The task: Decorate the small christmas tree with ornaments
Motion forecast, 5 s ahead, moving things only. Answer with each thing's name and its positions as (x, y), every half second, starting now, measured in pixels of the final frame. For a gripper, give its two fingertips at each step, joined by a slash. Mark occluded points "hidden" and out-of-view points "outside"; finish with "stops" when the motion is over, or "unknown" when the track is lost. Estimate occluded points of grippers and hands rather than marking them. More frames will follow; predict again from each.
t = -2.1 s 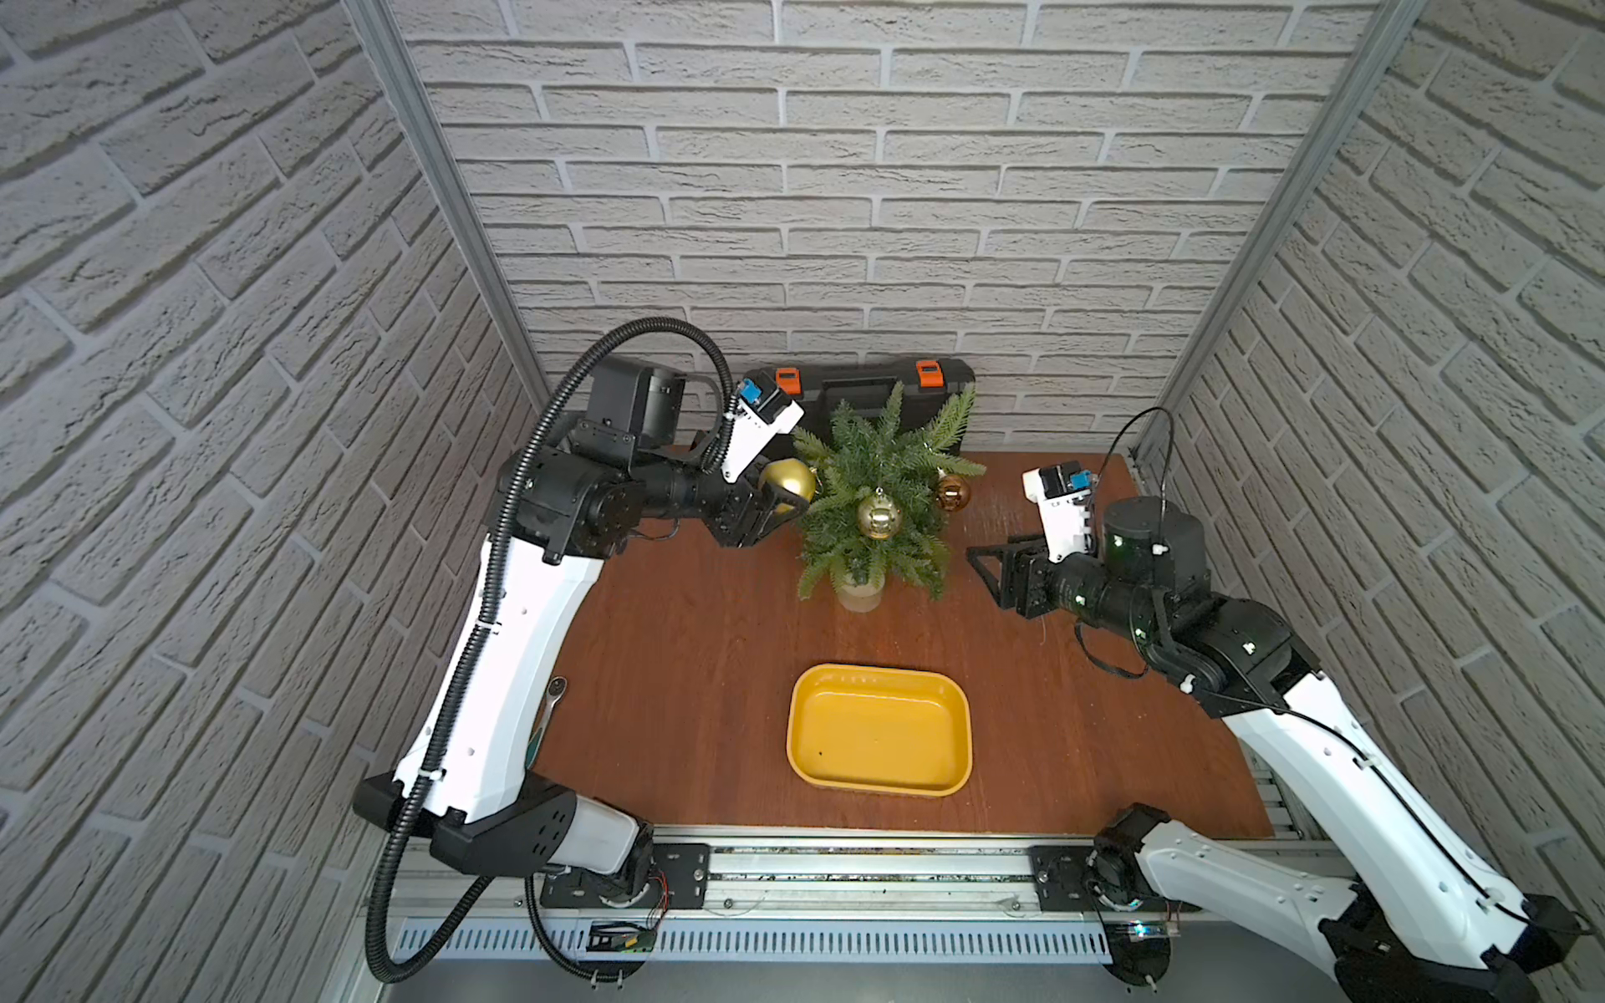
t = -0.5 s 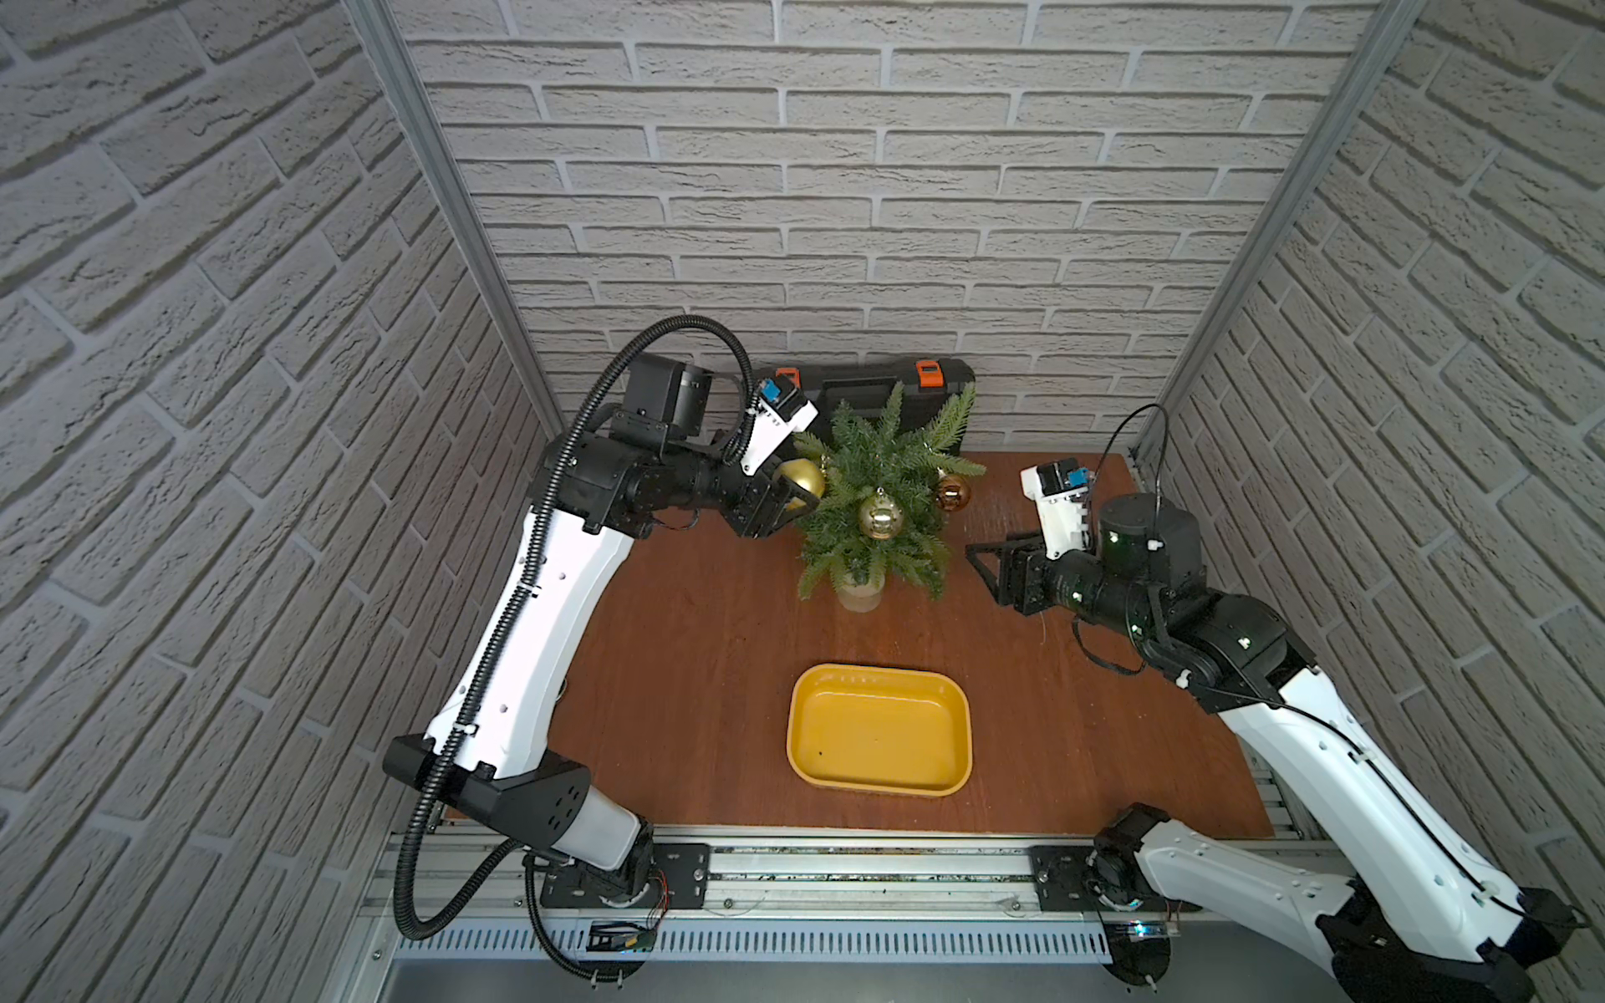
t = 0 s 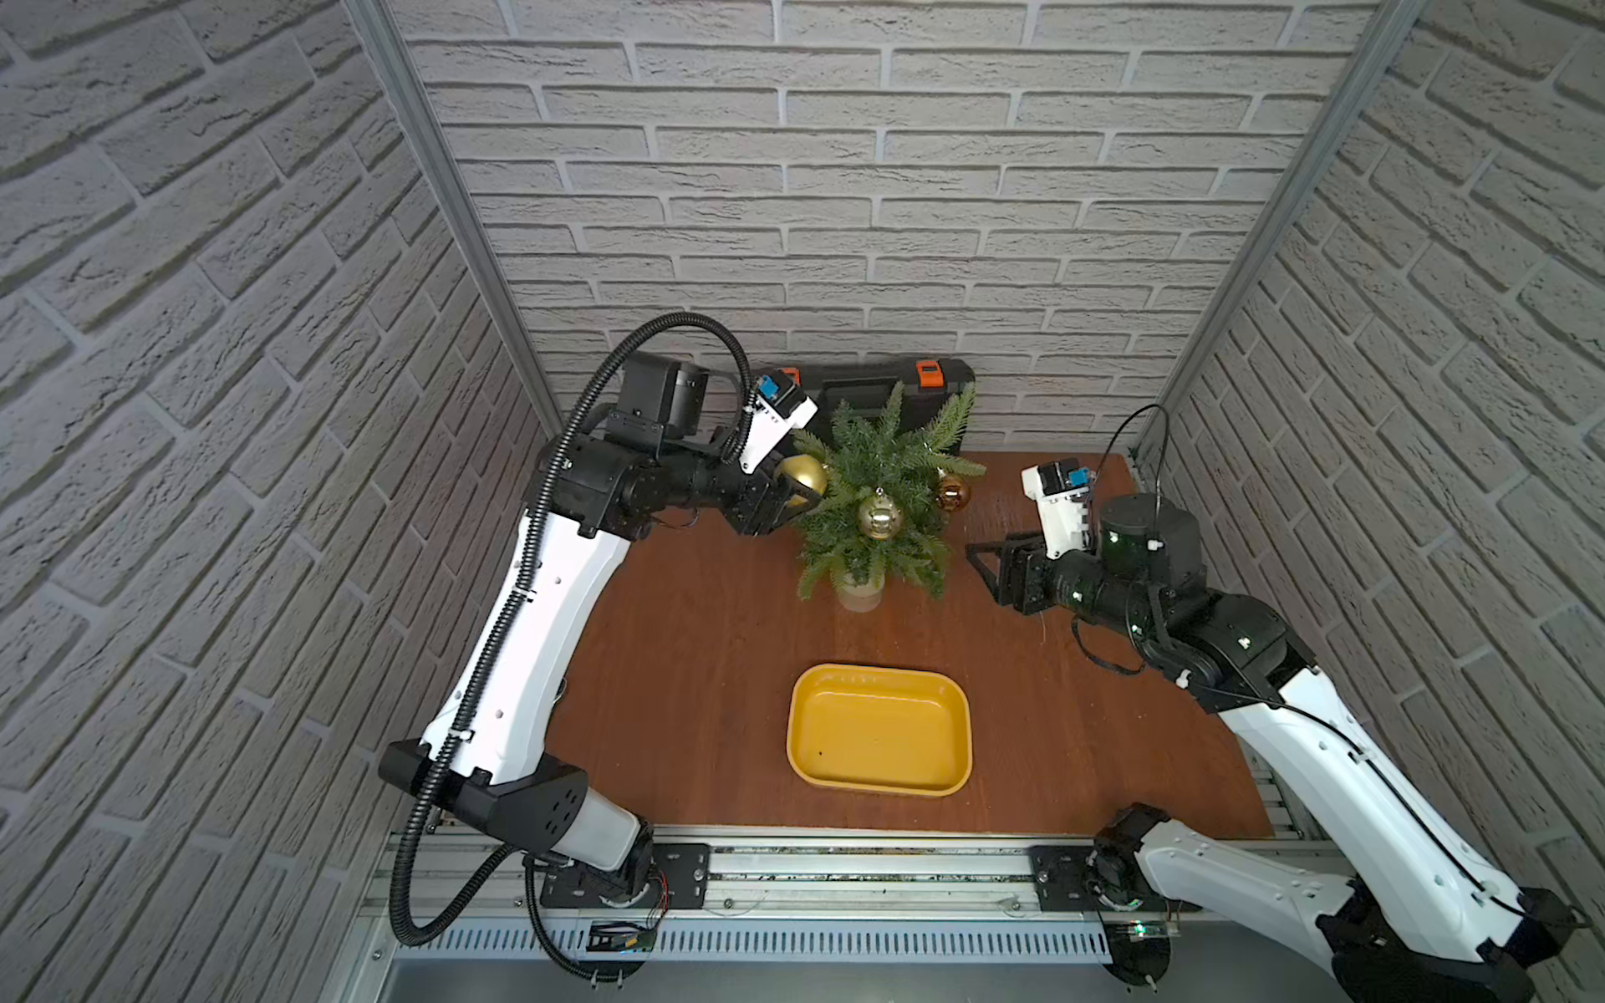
matte gold ball ornament: (802, 479) (806, 480) (810, 481) (804, 498) (798, 514) (795, 527) (787, 514) (793, 522) (801, 519) (802, 501) (801, 479)
robot's left gripper: (792, 472)/(818, 500) (795, 468)/(821, 496) (805, 476)/(830, 504) (797, 500)/(822, 528) (788, 508)/(814, 536) (786, 521)/(811, 549) (779, 507)/(805, 535) (784, 513)/(809, 540) (793, 514)/(817, 539) (789, 481)/(816, 509) (784, 472)/(812, 500)

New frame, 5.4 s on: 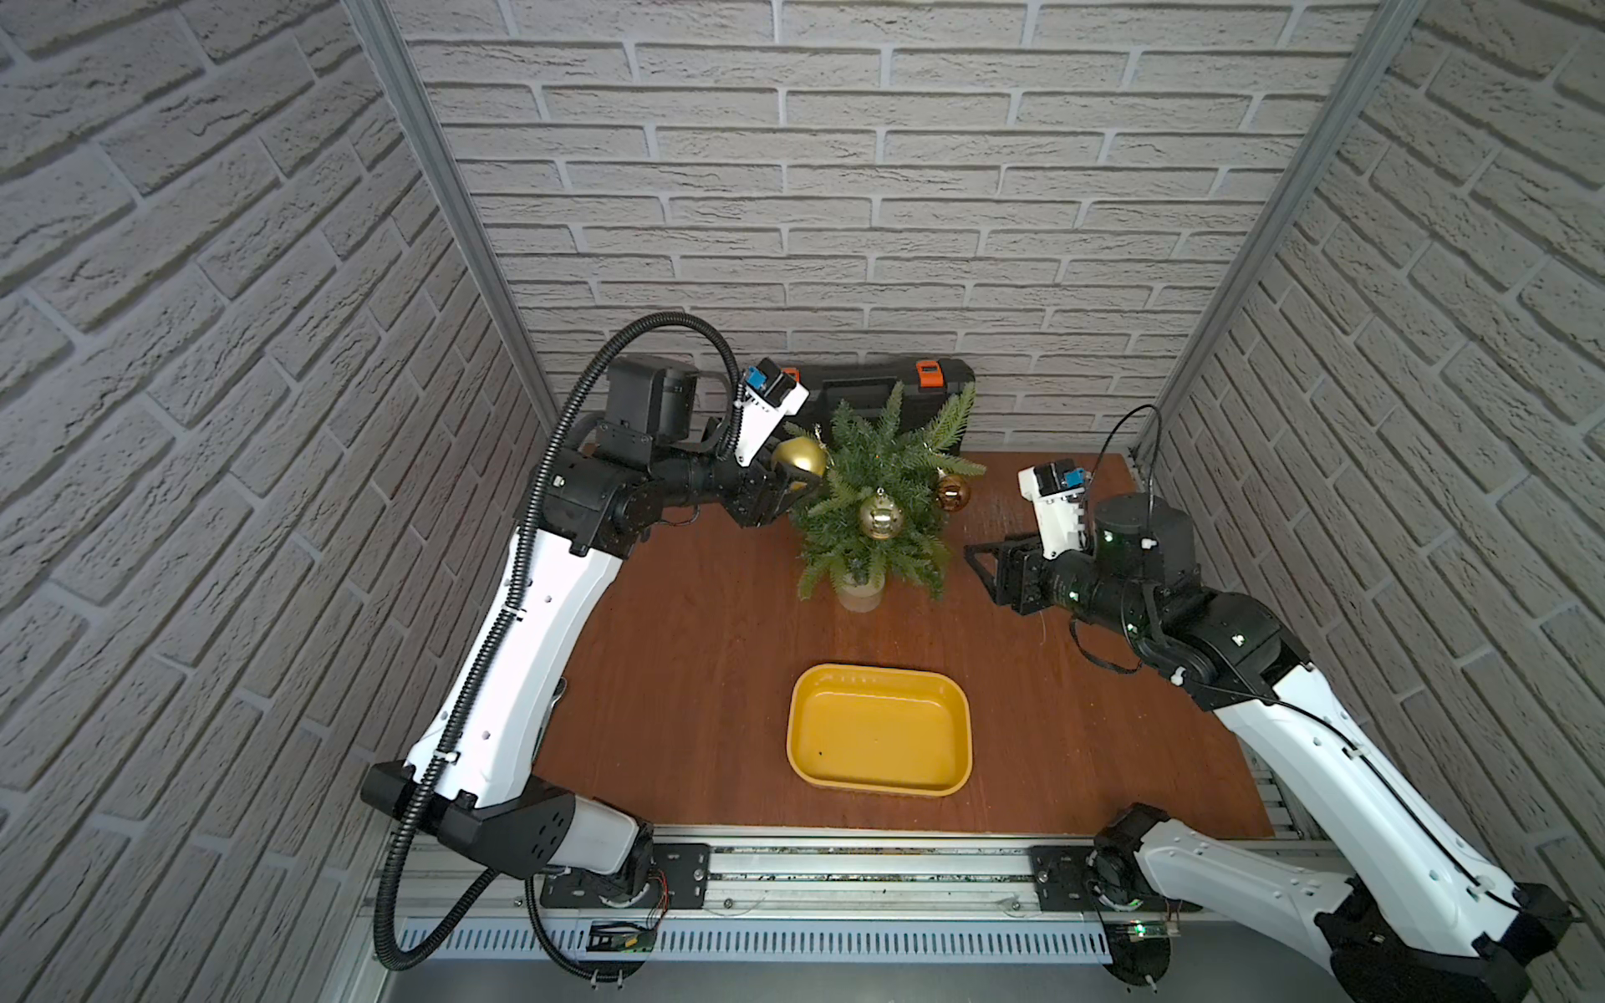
robot's right gripper: (967, 550)/(1005, 540) (967, 551)/(1005, 541) (967, 551)/(1005, 541) (957, 550)/(992, 537) (899, 506)/(923, 491) (852, 481)/(867, 469) (833, 475)/(846, 463) (839, 474)/(854, 461) (829, 471)/(844, 451) (819, 472)/(830, 458) (819, 471)/(829, 458)

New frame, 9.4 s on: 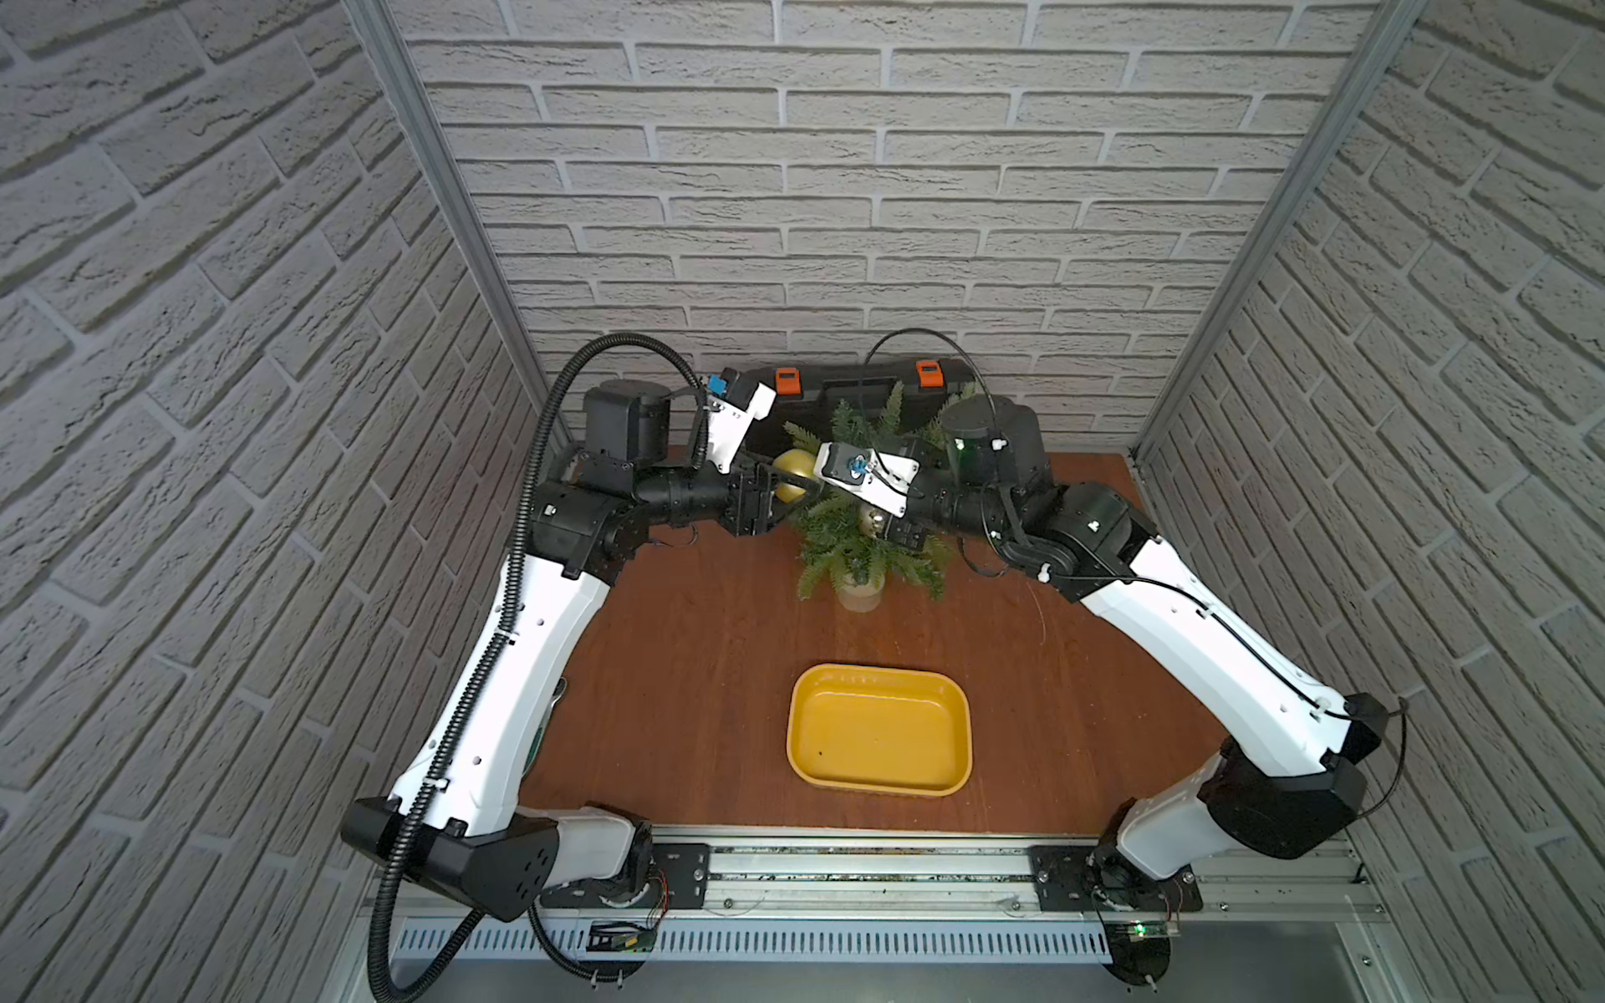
matte gold ball ornament: (795, 476) (802, 484) (818, 451) (809, 473) (787, 488) (786, 505) (793, 520) (802, 515) (802, 518) (806, 522) (809, 534)
robot's left gripper: (791, 475)/(816, 489) (794, 485)/(818, 498) (810, 449)/(834, 464) (803, 466)/(830, 481) (780, 483)/(808, 497) (777, 508)/(805, 522) (784, 521)/(810, 533) (796, 514)/(822, 527) (796, 520)/(822, 533) (799, 523)/(825, 536) (800, 539)/(826, 552)
robot's right gripper: (843, 482)/(844, 479) (852, 480)/(853, 477) (867, 466)/(869, 463) (887, 471)/(889, 468) (868, 493)/(870, 490) (909, 508)/(910, 505) (910, 517)/(911, 515) stops

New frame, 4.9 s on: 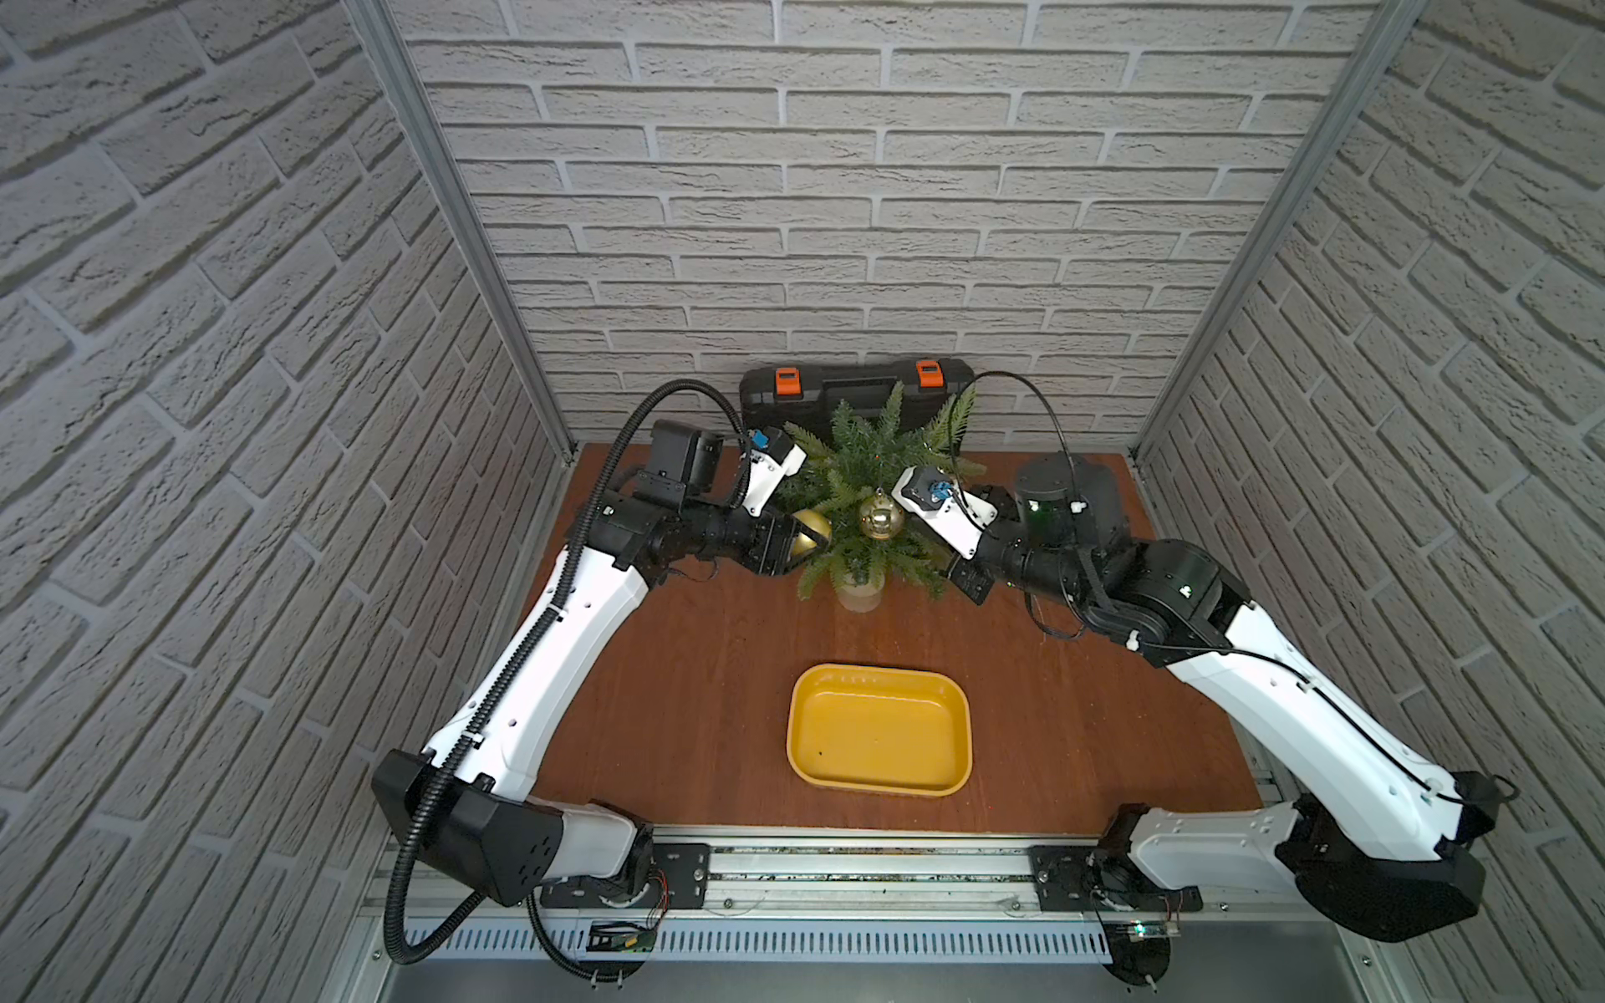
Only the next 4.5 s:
matte gold ball ornament: (810, 532) (805, 542) (805, 554) (801, 563) (790, 557) (793, 536) (787, 553) stops
robot's left gripper: (801, 534)/(827, 547) (797, 543)/(823, 557) (796, 556)/(821, 570) (793, 569)/(818, 582) (775, 558)/(807, 574) (727, 558)/(783, 574) (624, 599)/(690, 592) (600, 605)/(659, 593) (605, 586)/(665, 579) (615, 590)/(673, 586)
robot's right gripper: (914, 525)/(915, 522) (914, 525)/(915, 522) (914, 525)/(915, 522) (914, 525)/(915, 522) (917, 529)/(919, 527) (979, 525)/(984, 521) (1013, 574)/(1076, 560) (1016, 592)/(1078, 590) stops

